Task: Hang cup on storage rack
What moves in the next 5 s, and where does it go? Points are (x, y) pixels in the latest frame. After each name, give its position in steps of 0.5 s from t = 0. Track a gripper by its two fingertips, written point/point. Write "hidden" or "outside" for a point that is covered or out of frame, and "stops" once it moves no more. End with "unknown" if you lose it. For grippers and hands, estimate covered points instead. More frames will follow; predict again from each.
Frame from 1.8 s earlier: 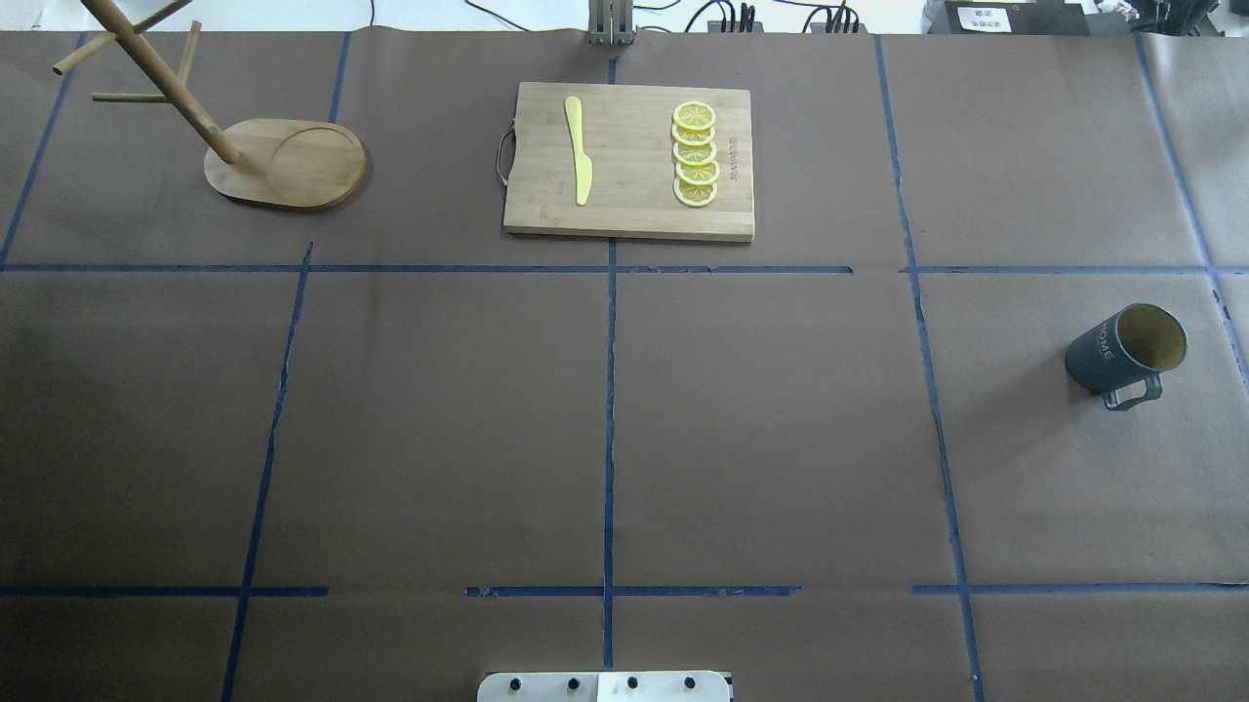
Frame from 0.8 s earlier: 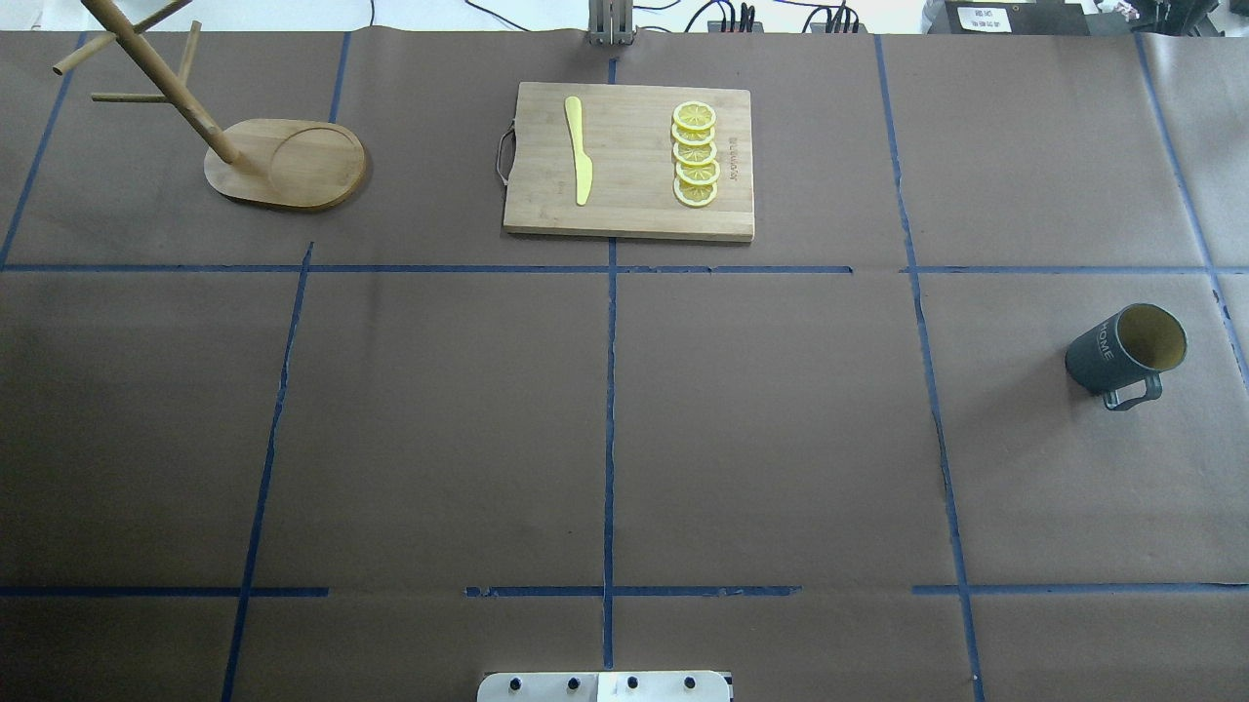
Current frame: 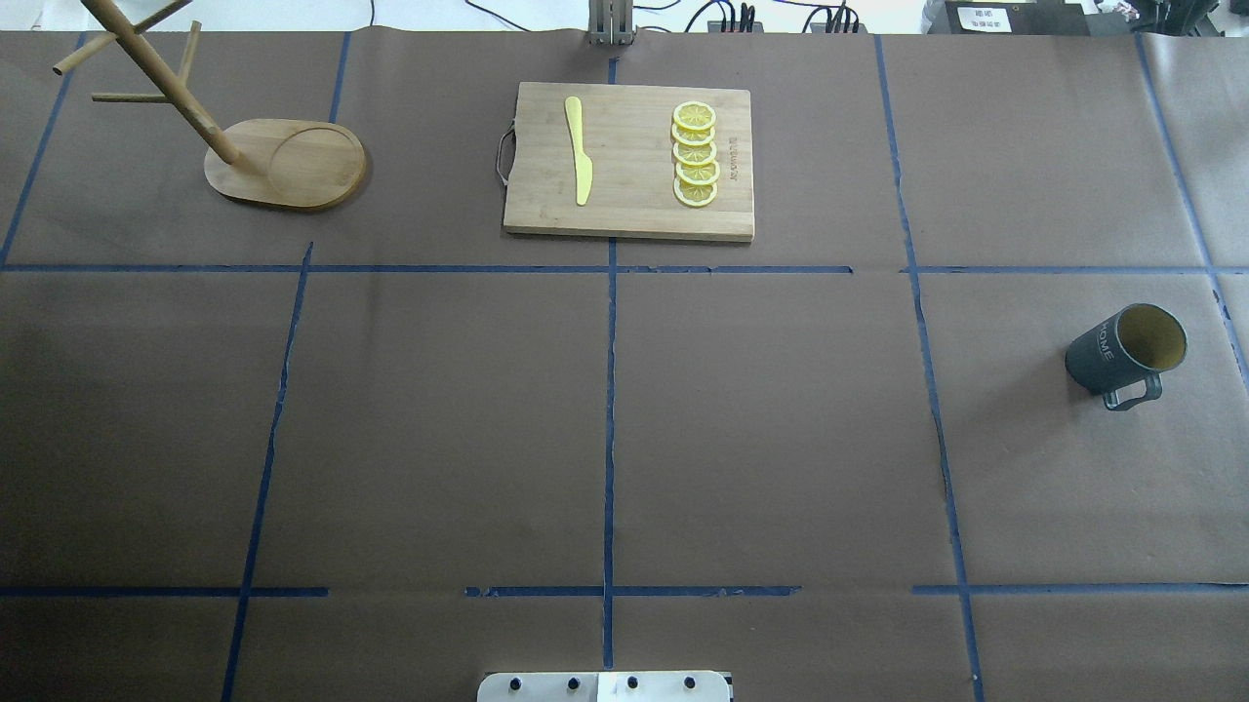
dark teal mug: (1126, 353) (1126, 353) (1126, 353) (1126, 353) (1126, 353) (1126, 353) (1127, 350) (1135, 292) (1117, 238) (939, 223) (738, 299)
robot's right gripper: outside outside (1239, 274)/outside (1170, 310)/(1238, 310) (1146, 334)/(1213, 331) (1136, 343)/(1201, 340) (1151, 348)/(1173, 347) (1187, 309)/(1190, 309) (1154, 227)/(1158, 227) (967, 232)/(971, 234) (764, 310)/(768, 312)

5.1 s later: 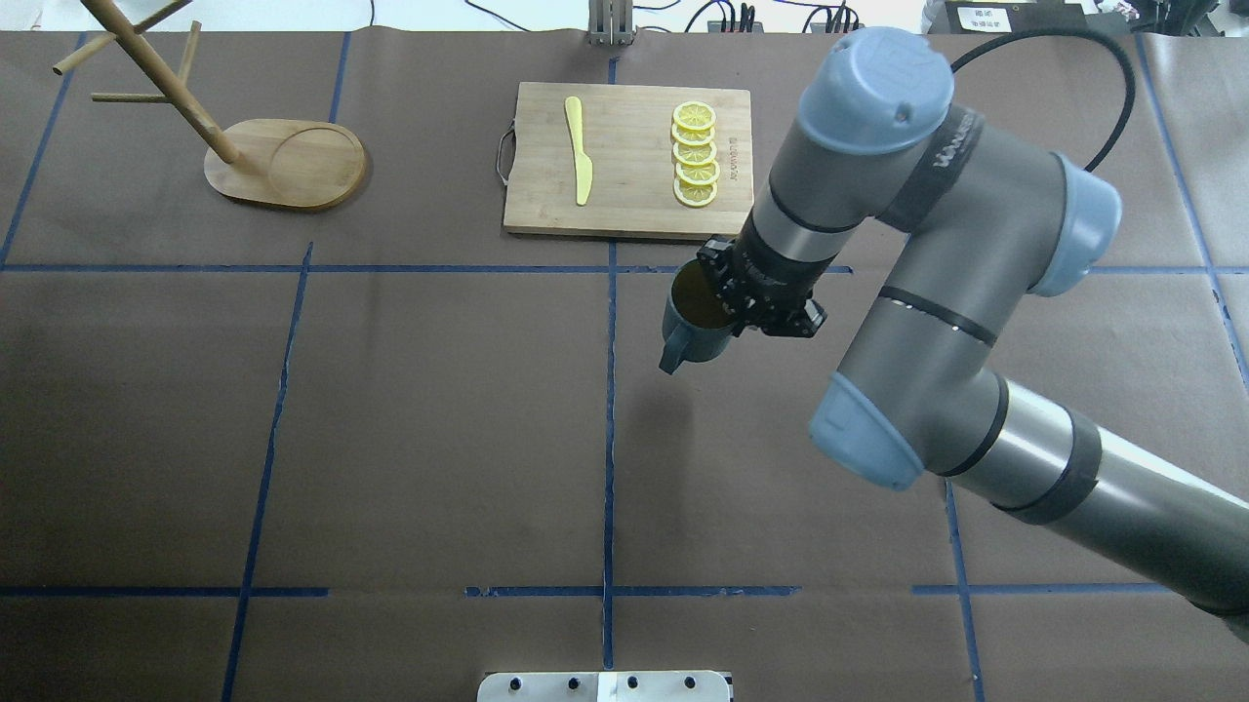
dark teal mug: (701, 314) (614, 332) (610, 338) (604, 339) (601, 351) (606, 360) stops
robot's left gripper: outside outside outside outside outside outside outside outside outside/(16, 303) (187, 282)/(237, 325) (356, 257)/(394, 306)
robot's right gripper: (737, 323)/(740, 325) (639, 351)/(641, 354) (630, 359)/(631, 362) (624, 360)/(625, 364) (620, 371)/(622, 375) (610, 356)/(626, 396) (608, 282)/(640, 354) (681, 211)/(724, 285) (783, 191)/(844, 250) (866, 190)/(945, 223) (983, 194)/(1065, 197)

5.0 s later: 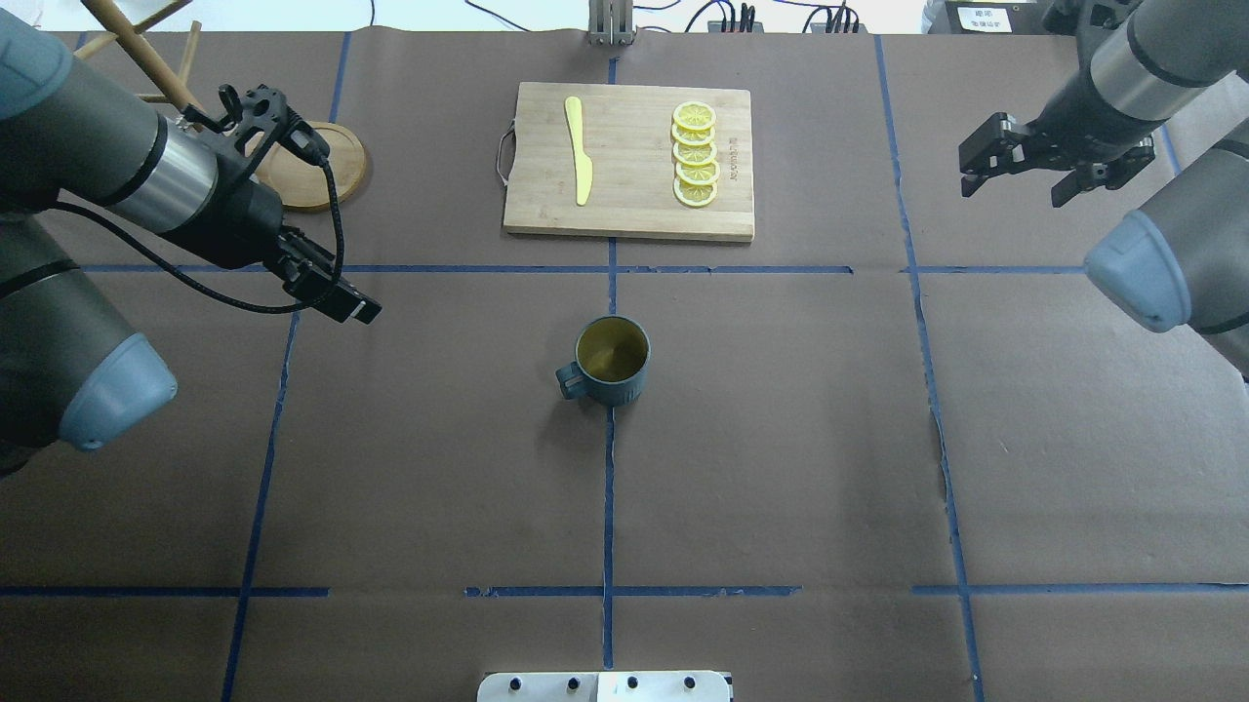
dark teal mug: (607, 361) (607, 361) (607, 361) (607, 361) (607, 361) (609, 357) (595, 308) (579, 255) (515, 179) (423, 91) (360, 18)
robot's left gripper: (347, 261)/(386, 309) (433, 267)/(468, 323) (486, 324)/(520, 382) (530, 357)/(564, 416) (550, 352)/(584, 409) (561, 361)/(587, 395) (586, 367)/(597, 378) (565, 305)/(579, 314) (477, 223)/(490, 226) (395, 136)/(408, 129) (358, 60)/(366, 45)
robot's right gripper: (974, 193)/(1056, 199) (1075, 204)/(1150, 188) (1138, 230)/(1210, 211) (1143, 234)/(1216, 216) (1143, 233)/(1215, 215) (1139, 228)/(1213, 213) (1137, 226)/(1212, 212) (1140, 224)/(1214, 211) (1147, 208)/(1220, 197) (1163, 199)/(1238, 189) (1173, 197)/(1247, 187)

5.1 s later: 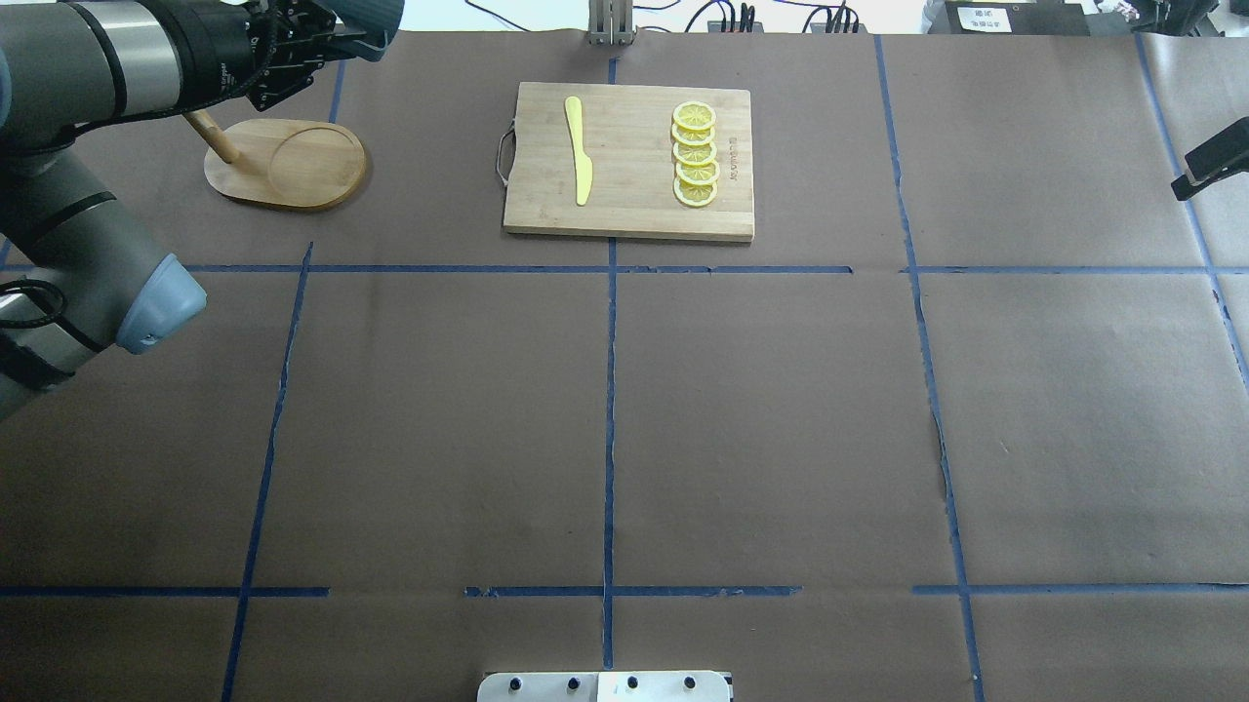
dark teal mug: (351, 6) (310, 1) (285, 4) (278, 13) (261, 8) (246, 4) (233, 2) (225, 0) (220, 2) (213, 6) (200, 15)
robot's left gripper: (352, 49)/(358, 34) (312, 9)/outside (311, 31)/(304, 13) (307, 50)/(298, 33) (287, 30)/(277, 13) (279, 13)/outside (271, 5)/outside (259, 8)/outside (241, 16)/outside (230, 17)/(213, 0) (217, 27)/(200, 10)

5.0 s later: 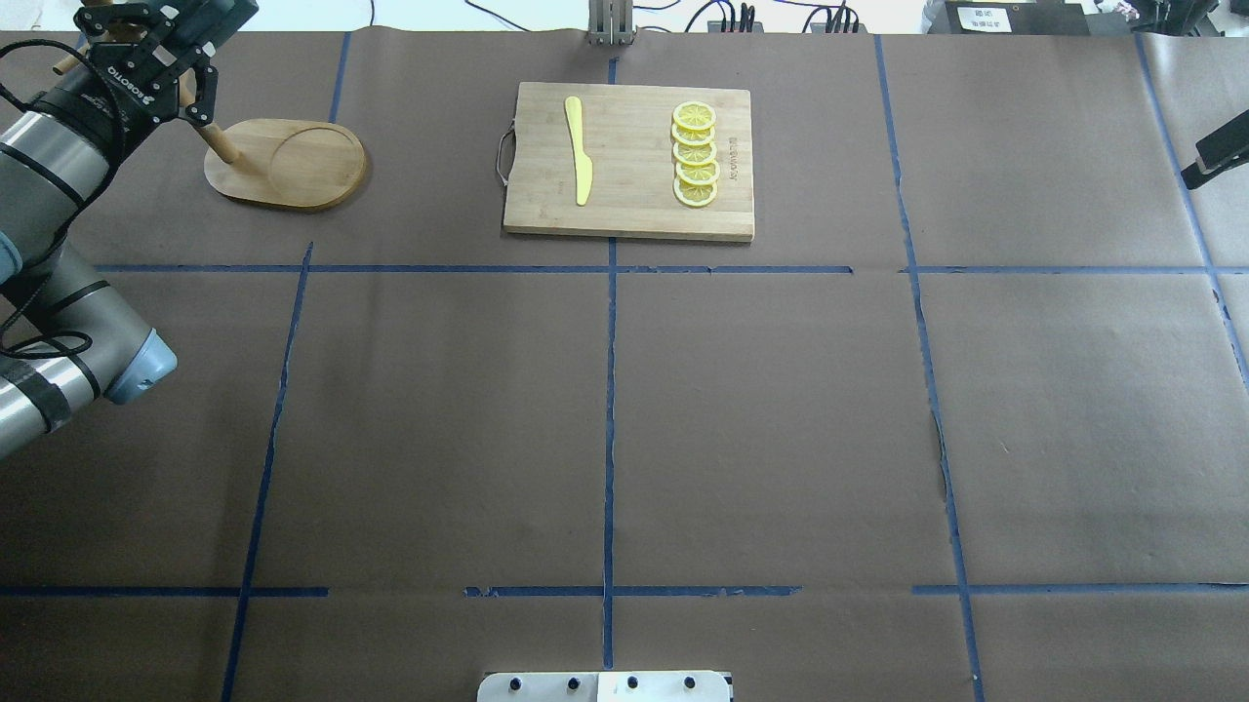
dark teal mug: (201, 14) (189, 24) (183, 27) stops
robot's left gripper: (218, 26)/(202, 9) (206, 39)/(190, 23) (210, 44)/(186, 21) (223, 69)/(153, 3) (198, 73)/(120, 1) (141, 112)/(57, 36) (33, 119)/outside outside outside outside outside

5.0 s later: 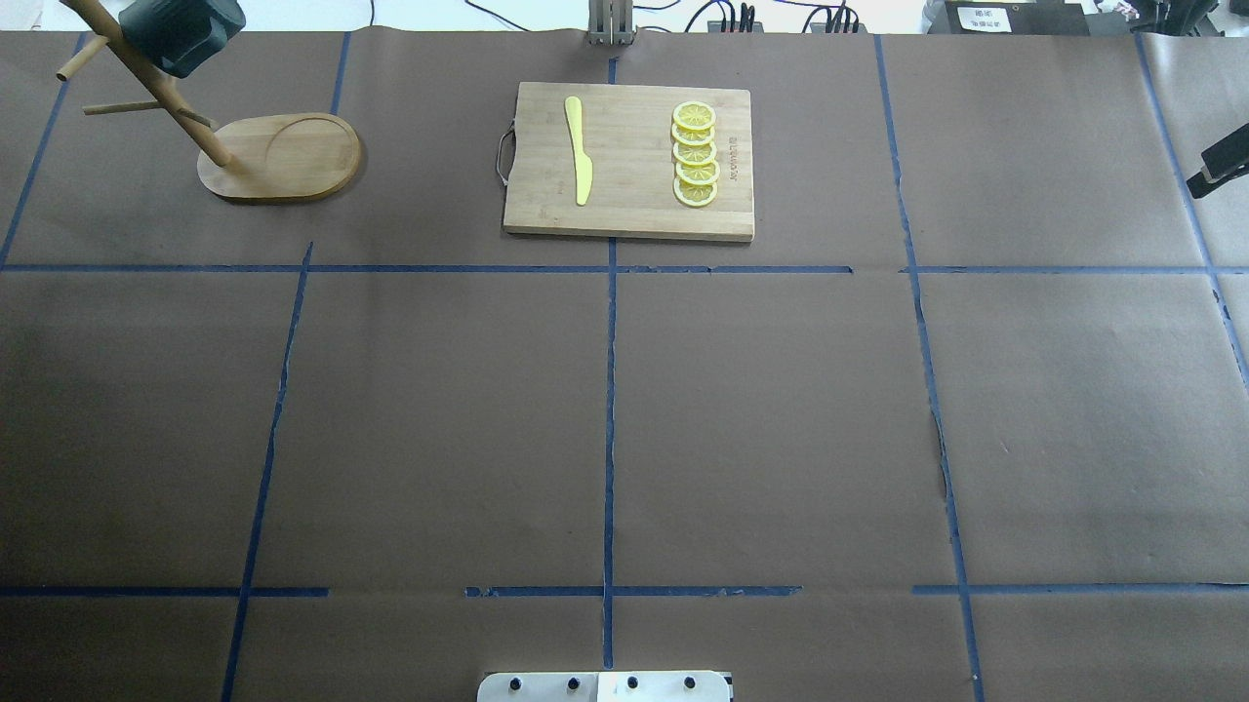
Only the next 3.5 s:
robot's right gripper: (1189, 194)/outside (1191, 198)/outside (1209, 209)/outside outside outside outside outside outside

